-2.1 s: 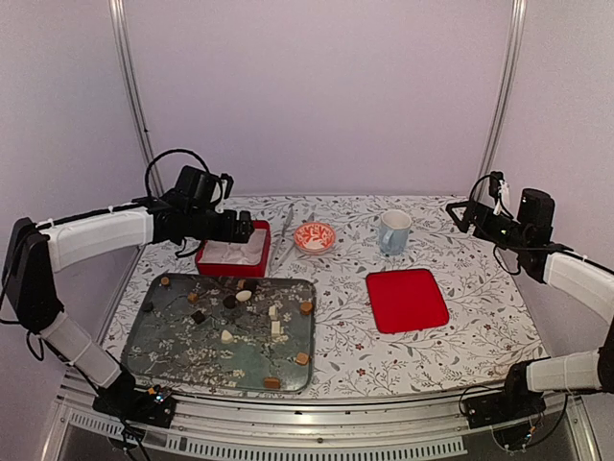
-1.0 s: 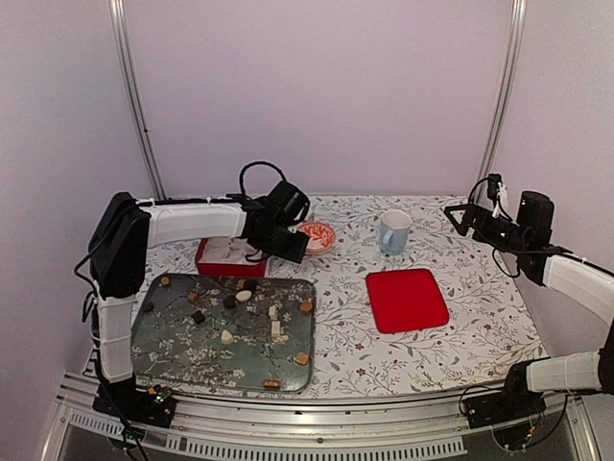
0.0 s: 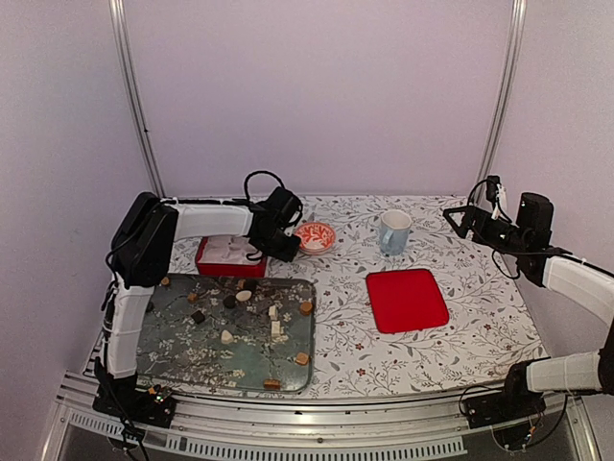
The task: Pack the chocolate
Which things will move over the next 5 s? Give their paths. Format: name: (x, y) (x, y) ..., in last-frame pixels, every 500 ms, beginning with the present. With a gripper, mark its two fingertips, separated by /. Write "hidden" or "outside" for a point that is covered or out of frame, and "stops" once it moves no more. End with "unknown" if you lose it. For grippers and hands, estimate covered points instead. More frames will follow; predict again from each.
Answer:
white-handled metal tongs: (286, 240) (286, 240) (285, 228) (288, 183) (294, 179) (303, 174) (315, 170) (332, 164) (337, 179) (342, 177) (336, 172)
robot's left gripper: (283, 252)/(289, 254) (284, 256)/(284, 256) (283, 252)/(283, 252) (288, 194)/(288, 194) (291, 199)/(291, 199) (302, 213)/(302, 213) (311, 199)/(311, 199) (325, 192)/(325, 192) (325, 208)/(325, 208) (316, 206)/(320, 194) (306, 212)/(311, 192)
robot's right gripper: (444, 212)/(464, 219) (445, 183)/(457, 193) (440, 138)/(443, 155) (419, 109)/(412, 129) (401, 125)/(402, 142) (395, 159)/(402, 170) (368, 189)/(368, 198) (352, 171)/(349, 182) (341, 172)/(340, 178) (340, 168)/(340, 169) (339, 156)/(339, 156)

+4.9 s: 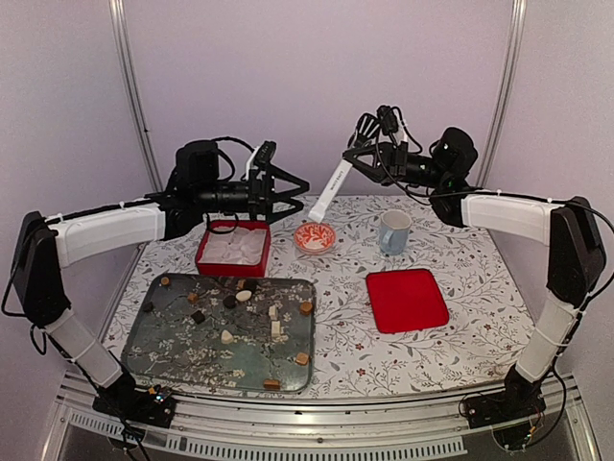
white-handled metal tongs: (343, 168) (315, 185) (311, 183) (310, 187) (306, 188) (307, 190) (289, 198) (238, 246) (218, 279) (225, 297) (232, 315)
robot's left gripper: (302, 206)/(308, 187) (322, 208)/(322, 194) (320, 202)/(320, 193) (318, 211)/(319, 202) (316, 215)/(318, 203) (317, 215)/(319, 209) (298, 220)/(301, 214) (233, 259)/(241, 258) (210, 311)/(221, 311) (225, 333)/(238, 338) (222, 340)/(237, 345)
robot's right gripper: (344, 156)/(344, 157) (317, 172)/(316, 173) (314, 169)/(313, 170) (312, 176)/(311, 177) (309, 176)/(308, 177) (308, 180)/(308, 180) (342, 152)/(342, 160) (359, 189)/(363, 199) (367, 214)/(372, 222) (374, 232)/(378, 236) (379, 239)/(384, 243)

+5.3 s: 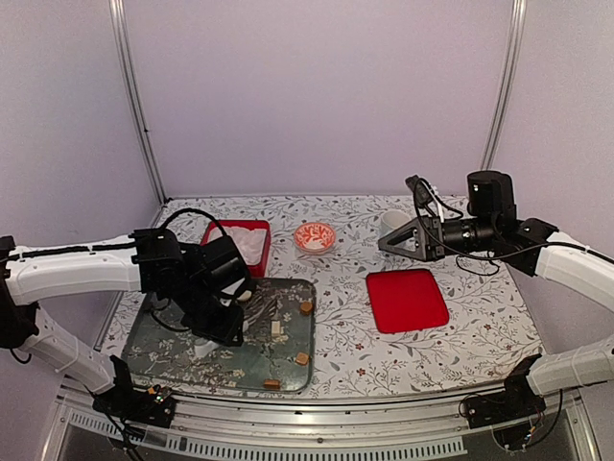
white-handled metal tongs: (236, 326) (244, 325) (242, 308) (221, 269) (207, 248) (219, 253) (222, 257) (222, 260) (222, 258) (222, 255) (232, 286)
small white chocolate: (272, 312) (272, 311) (267, 291) (246, 251) (231, 235) (242, 245) (245, 250) (245, 253) (247, 255) (248, 255) hidden
robot's left gripper: (226, 339)/(240, 343) (237, 340)/(249, 344) (242, 330)/(252, 333) (208, 270)/(217, 269) (208, 260)/(216, 258) (217, 268)/(225, 266) (219, 270)/(227, 268) (219, 275)/(227, 274) (219, 276)/(229, 275) (215, 268)/(226, 267) (226, 302)/(239, 303)

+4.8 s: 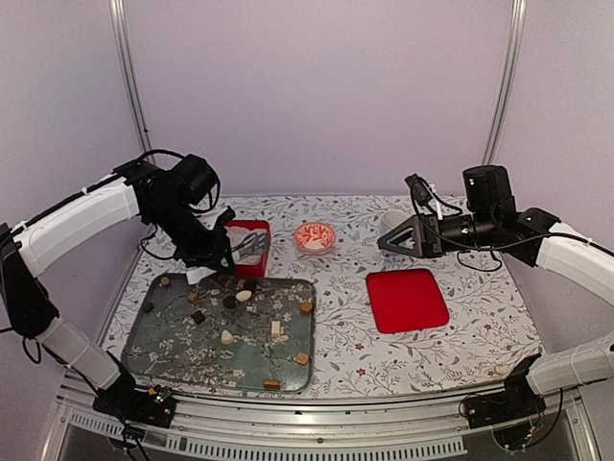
white-handled metal tongs: (228, 257) (237, 321) (244, 341) (252, 339) (245, 326) (220, 273) (198, 251) (209, 251) (209, 259) (208, 261) (209, 255)
rectangular white chocolate: (275, 328) (275, 328) (275, 328) (275, 328) (270, 315) (243, 257) (217, 238) (228, 241) (229, 250) (228, 256) (228, 256)
robot's left gripper: (223, 274)/(234, 274) (227, 339)/(242, 341) (235, 356)/(251, 359) (243, 355)/(257, 358) (239, 343)/(250, 346) (216, 285)/(226, 284) (196, 266)/(205, 264) (206, 265)/(215, 263) (206, 272)/(215, 271) (202, 277)/(214, 276) (201, 266)/(214, 264)

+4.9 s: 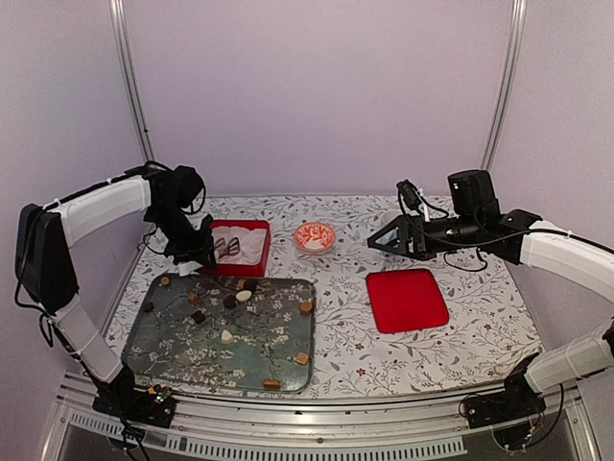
white-handled metal tongs: (209, 256) (204, 251) (205, 296) (215, 300) (216, 302) (214, 302) (214, 299) (224, 302) (226, 305) (223, 301) (203, 263)
oval white chocolate: (244, 296) (244, 296) (244, 296) (244, 296) (247, 297) (252, 299) (254, 299) (254, 300) (254, 300) (250, 293) (227, 251)
robot's left gripper: (202, 270)/(215, 269) (198, 265)/(211, 264) (197, 310)/(211, 310) (206, 313)/(219, 314) (212, 319)/(222, 321) (211, 316)/(220, 318) (206, 310)/(219, 312) (214, 314)/(230, 316) (219, 321)/(232, 324) (216, 316)/(229, 319) (198, 281)/(210, 281)
robot's right gripper: (369, 243)/(386, 248) (369, 243)/(385, 248) (372, 240)/(387, 244) (373, 242)/(388, 247) (373, 242)/(388, 247) (374, 241)/(389, 246) (375, 241)/(389, 246) (377, 242)/(391, 246) (379, 244)/(393, 248) stops

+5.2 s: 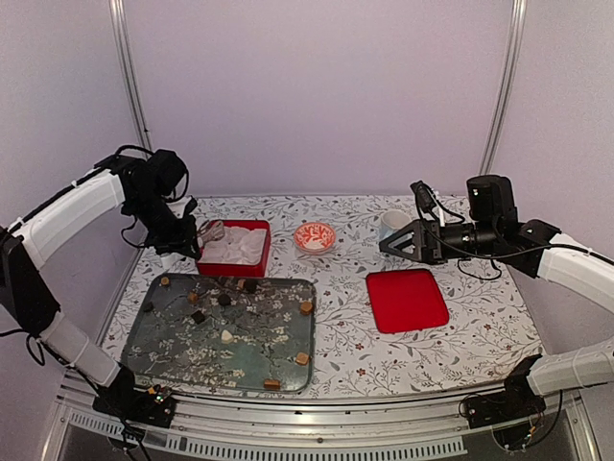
white-handled metal tongs: (193, 244) (188, 246) (188, 254) (188, 258) (184, 260) (175, 278) (174, 312) (180, 322) (184, 322) (181, 322) (180, 306)
oval white chocolate: (216, 230) (206, 237) (207, 246) (208, 253) stops
square dark chocolate: (198, 317) (198, 317) (198, 317) (198, 317) (198, 317) (198, 317) (198, 317) (198, 317) (198, 317) (200, 314) (201, 299)
robot's left gripper: (187, 259)/(198, 258) (183, 259)/(194, 258) (183, 268)/(194, 268) (181, 273)/(196, 272) (176, 264)/(191, 262) (168, 300)/(184, 297) (168, 334)/(184, 329) (174, 342)/(191, 336) (180, 340)/(194, 336) (178, 338)/(190, 336) (178, 313)/(189, 310)

